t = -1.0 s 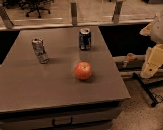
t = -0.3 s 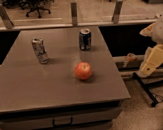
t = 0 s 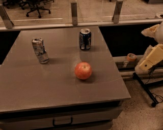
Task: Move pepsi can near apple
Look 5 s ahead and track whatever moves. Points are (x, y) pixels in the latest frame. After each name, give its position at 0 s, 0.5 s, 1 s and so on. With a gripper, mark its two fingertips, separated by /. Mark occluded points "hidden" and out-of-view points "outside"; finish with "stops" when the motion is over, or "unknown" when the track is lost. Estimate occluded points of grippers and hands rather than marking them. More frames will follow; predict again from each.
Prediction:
robot gripper: (137, 70)/(142, 32) (128, 61)/(140, 29) (117, 49)/(131, 22) (107, 43)/(121, 19) (103, 42)/(116, 20) (98, 45)/(110, 25) (92, 46)/(105, 27) (87, 46)/(99, 28) (81, 47)/(90, 32) (80, 45)/(85, 36) (80, 44)/(84, 37)

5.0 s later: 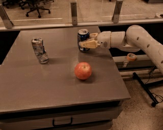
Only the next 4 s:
blue Pepsi can: (84, 41) (91, 41) (98, 43) (102, 48) (103, 53) (101, 56) stops
robot gripper: (80, 44)/(84, 37) (87, 44)/(92, 37) (94, 47)/(99, 40) (98, 51)/(103, 44) (99, 57)/(104, 49) (97, 61)/(102, 52) (98, 67)/(104, 47) (106, 70)/(112, 43) (115, 66)/(124, 39)

